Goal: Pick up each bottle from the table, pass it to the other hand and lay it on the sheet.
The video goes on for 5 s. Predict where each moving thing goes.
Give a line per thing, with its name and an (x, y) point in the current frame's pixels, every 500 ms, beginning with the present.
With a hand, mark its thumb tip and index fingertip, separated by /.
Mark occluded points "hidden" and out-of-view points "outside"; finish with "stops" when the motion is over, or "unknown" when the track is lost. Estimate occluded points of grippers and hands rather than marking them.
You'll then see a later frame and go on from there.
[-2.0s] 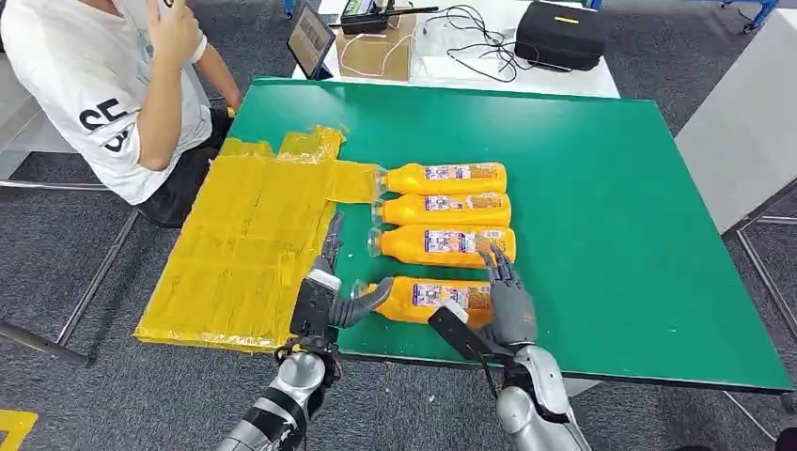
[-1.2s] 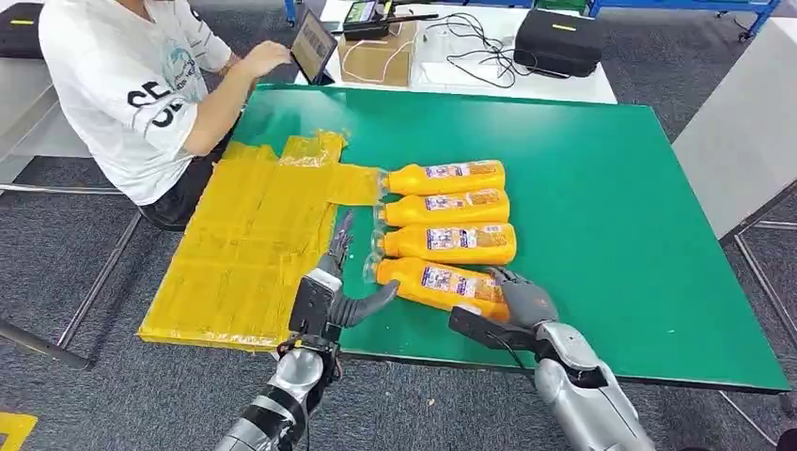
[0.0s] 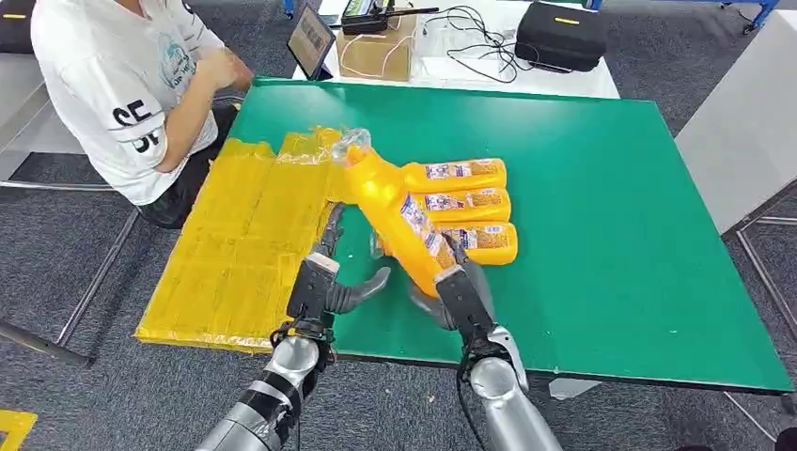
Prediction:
orange detergent bottle: (398, 219) (359, 234) (358, 237) (327, 222) (284, 208) (250, 233) (239, 258) (239, 258) (239, 258) (239, 258) (241, 243)
orange detergent bottle: (447, 244) (447, 244) (447, 244) (447, 244) (447, 244) (447, 244) (448, 250) (450, 266) (452, 293) stops
left robot hand: (389, 269)/(342, 206) (389, 268)/(340, 219) (385, 265)/(339, 222) (349, 250)/(305, 206) (302, 238)/(266, 191) (268, 257)/(250, 211) (266, 277)/(255, 230) (265, 277)/(253, 224) (255, 270)/(243, 218) (237, 257)/(230, 210) (236, 251)/(233, 202)
right robot hand: (411, 287)/(446, 234) (374, 306)/(402, 250) (352, 322)/(389, 256) (369, 295)/(414, 227) (397, 264)/(446, 199) (410, 255)/(460, 191) (404, 251)/(452, 186) (397, 249)/(443, 185) (395, 250)/(437, 188) (396, 264)/(433, 203) (413, 286)/(446, 221)
person's right hand: (230, 65)/(239, 72) (215, 81)/(225, 93) (220, 79)/(229, 89) (266, 64)/(277, 59) (288, 55)/(301, 44) (266, 69)/(282, 61) (312, 138)/(324, 134) (382, 246)/(377, 267) (393, 279)/(395, 302) (302, 202)/(298, 223) (173, 120)/(174, 139)

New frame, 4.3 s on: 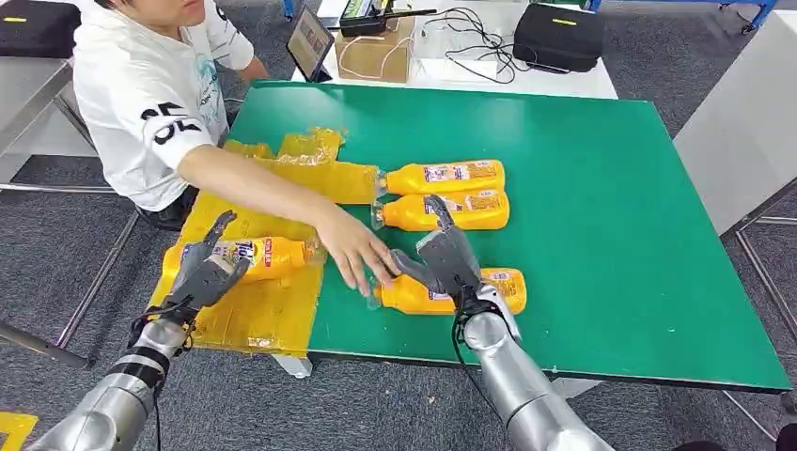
orange detergent bottle: (239, 258) (239, 258) (245, 220) (252, 183) (264, 152) (269, 140) stops
orange detergent bottle: (451, 292) (451, 292) (449, 290) (449, 286) (452, 270) (434, 266) (399, 241) (373, 228) (356, 234) (334, 238) (315, 236)
orange detergent bottle: (445, 209) (445, 209) (445, 209) (445, 209) (445, 209) (445, 209) (445, 209) (448, 221) (454, 240) (460, 265) (464, 288)
left robot hand: (247, 260)/(233, 213) (223, 252)/(227, 206) (257, 249)/(243, 196) (286, 247)/(258, 187) (296, 246)/(263, 183) (305, 247)/(271, 184) (313, 251)/(280, 192) (320, 254)/(286, 198) (328, 255)/(292, 203) (333, 257)/(303, 201) (332, 259)/(319, 194)
right robot hand: (394, 253)/(432, 196) (398, 280)/(435, 213) (435, 294)/(463, 233) (467, 304)/(488, 250) (478, 299)/(497, 252) (469, 305)/(480, 256) (426, 300)/(448, 243) (396, 295)/(426, 236) (383, 300)/(412, 242) (367, 301)/(392, 245) (353, 295)/(373, 243)
person's right hand: (396, 267)/(389, 288) (162, 106)/(162, 126) (191, 142)/(192, 160) (211, 156)/(215, 169) (195, 82)/(205, 81) (144, 30)/(161, 18) (107, 13)/(132, 0) (180, 69)/(200, 64) (310, 164)/(316, 171) (412, 246)/(406, 264) (403, 262)/(399, 285)

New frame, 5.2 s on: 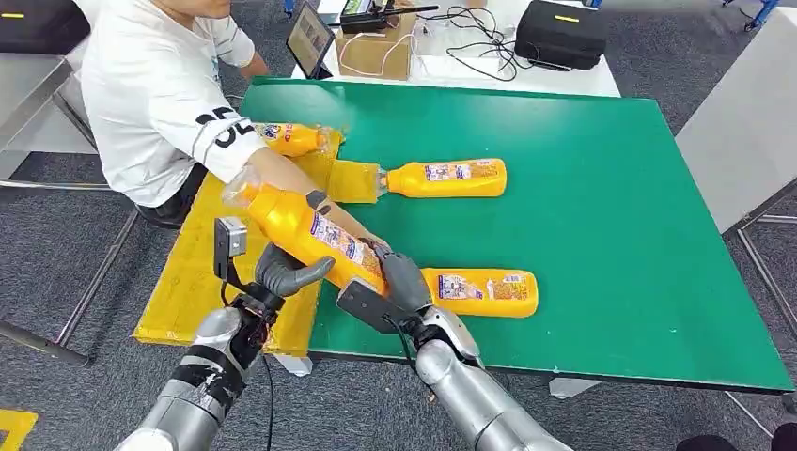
orange detergent bottle: (313, 237) (313, 230) (289, 233) (265, 235) (246, 239) (247, 249) (248, 253) (247, 238) (245, 212) (255, 166) (254, 164)
left robot hand: (333, 260)/(320, 196) (335, 259)/(337, 203) (315, 256)/(309, 207) (295, 252)/(280, 210) (279, 252)/(258, 214) (277, 263)/(267, 221) (273, 260)/(267, 215) (267, 251)/(262, 204) (262, 244)/(256, 195) (286, 243)/(267, 192) (300, 250)/(270, 191)
right robot hand: (350, 295)/(371, 244) (339, 294)/(360, 233) (364, 281)/(395, 218) (389, 267)/(430, 204) (407, 257)/(456, 192) (400, 260)/(444, 195) (397, 264)/(438, 199) (410, 277)/(445, 214) (430, 295)/(459, 237) (461, 298)/(486, 244) (464, 293)/(487, 242)
person's right hand: (401, 265)/(397, 289) (316, 127)/(334, 136) (269, 127)/(283, 135) (222, 126)/(231, 135) (183, 125)/(191, 135) (175, 122)/(191, 136) (167, 122)/(183, 131) (176, 138)/(188, 144) (198, 162)/(206, 171) (207, 141)/(218, 150) (187, 121)/(196, 127)

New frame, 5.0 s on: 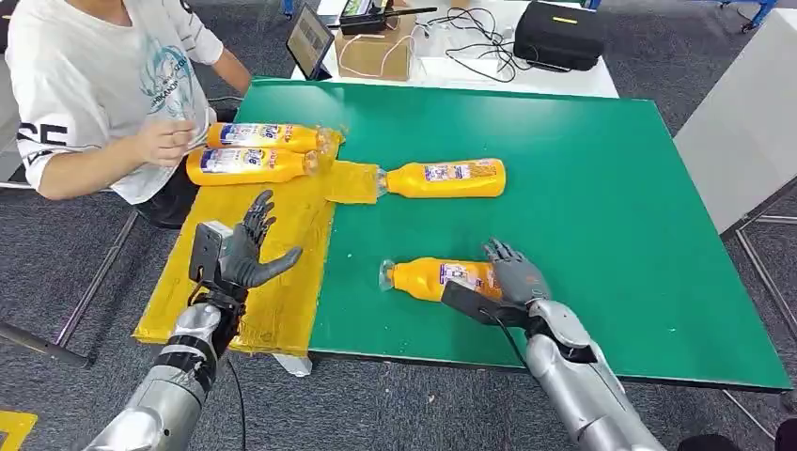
orange detergent bottle: (458, 280) (457, 254) (442, 240) (390, 218) (368, 218) (346, 218) (320, 213) (293, 207) (260, 205) (245, 217) (243, 239)
orange detergent bottle: (445, 178) (445, 178) (445, 178) (445, 184) (448, 211) (451, 239) (455, 265) (459, 291) stops
left robot hand: (300, 250)/(270, 191) (326, 252)/(300, 189) (333, 244)/(308, 185) (344, 245)/(318, 188) (354, 244)/(318, 195) (363, 243)/(319, 202) (344, 235)/(297, 198) (319, 225)/(271, 192) (284, 230)/(239, 190) (268, 242)/(235, 200) (267, 257)/(250, 217)
right robot hand: (464, 293)/(487, 242) (468, 274)/(479, 239) (456, 269)/(470, 230) (407, 264)/(421, 212) (380, 266)/(396, 213) (353, 268)/(371, 214) (355, 265)/(382, 205) (365, 262)/(402, 193) (405, 248)/(452, 181) (420, 240)/(469, 175) (413, 238)/(460, 172)
person's right hand: (187, 121)/(196, 127) (159, 91)/(171, 96) (171, 105)/(182, 110) (200, 126)/(209, 133) (291, 174)/(293, 188) (383, 222)/(377, 242) (400, 234)/(395, 255) (399, 237)/(396, 259) (221, 150)/(236, 163) (145, 95)/(166, 102) (167, 76)/(184, 81)

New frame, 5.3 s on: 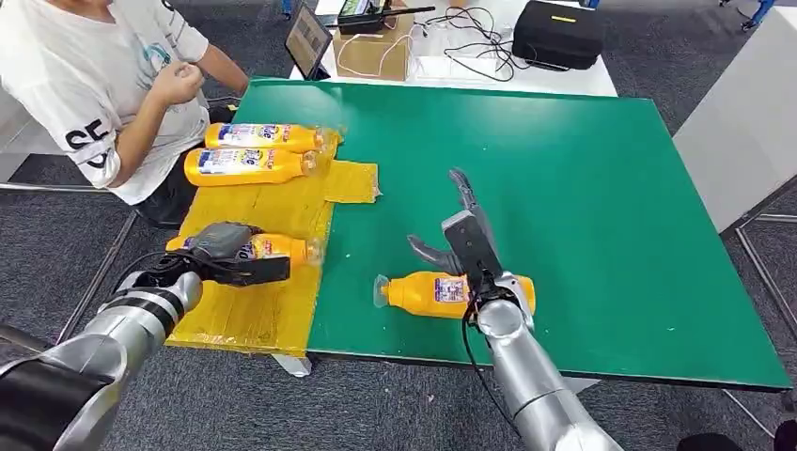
orange detergent bottle: (242, 252) (242, 250) (242, 248) (243, 247) (243, 247) (244, 245) (246, 235) (248, 222) (249, 206) (244, 193) (243, 193)
orange detergent bottle: (460, 297) (460, 297) (460, 297) (460, 297) (460, 292) (462, 287) (462, 285) (446, 270) (417, 223) (369, 222) (354, 226)
left robot hand: (267, 265)/(259, 228) (264, 259)/(255, 218) (262, 252)/(251, 208) (265, 248)/(249, 198) (284, 249)/(257, 188) (301, 248)/(273, 181) (311, 246)/(286, 179) (318, 239)/(288, 177) (329, 235)/(298, 178) (350, 250)/(323, 203) (350, 250)/(316, 204)
right robot hand: (410, 237)/(455, 171) (421, 251)/(456, 192) (432, 265)/(458, 214) (442, 278)/(461, 233) (450, 294)/(468, 243) (474, 306)/(492, 258) (492, 309)/(509, 267) (478, 308)/(494, 262) (436, 285)/(464, 232) (392, 284)/(421, 230) (378, 288)/(408, 227)
person's right hand: (181, 65)/(194, 69) (181, 73)/(194, 77) (181, 82)/(194, 85) (181, 89)/(193, 93) (183, 130)/(189, 141) (197, 195)/(196, 218) (207, 210)/(204, 239) (209, 196)/(207, 225) (212, 182)/(210, 206) (202, 167)/(205, 194) (193, 141)/(199, 161)

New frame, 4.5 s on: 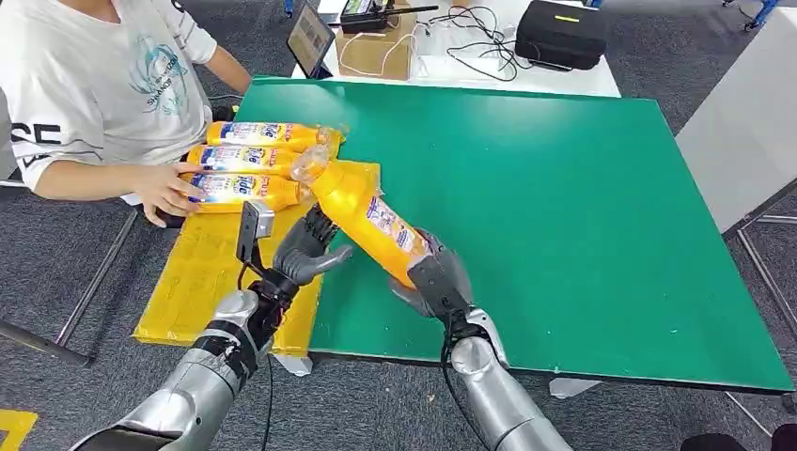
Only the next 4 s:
orange detergent bottle: (369, 222) (354, 226) (339, 230) (321, 233) (288, 232) (260, 236) (253, 255) stops
left robot hand: (350, 250)/(323, 203) (350, 250)/(316, 204) (351, 249)/(310, 206) (344, 247)/(301, 207) (309, 242)/(281, 206) (282, 244)/(267, 211) (283, 267)/(275, 228) (280, 263)/(278, 216) (274, 265)/(273, 214)
right robot hand: (392, 284)/(421, 230) (378, 288)/(408, 227) (364, 291)/(396, 224) (358, 291)/(392, 220) (384, 278)/(424, 211) (404, 268)/(448, 204) (401, 269)/(441, 205) stops
person's right hand: (202, 167)/(205, 194) (193, 141)/(199, 161) (184, 114)/(193, 127) (177, 93)/(188, 99) stops

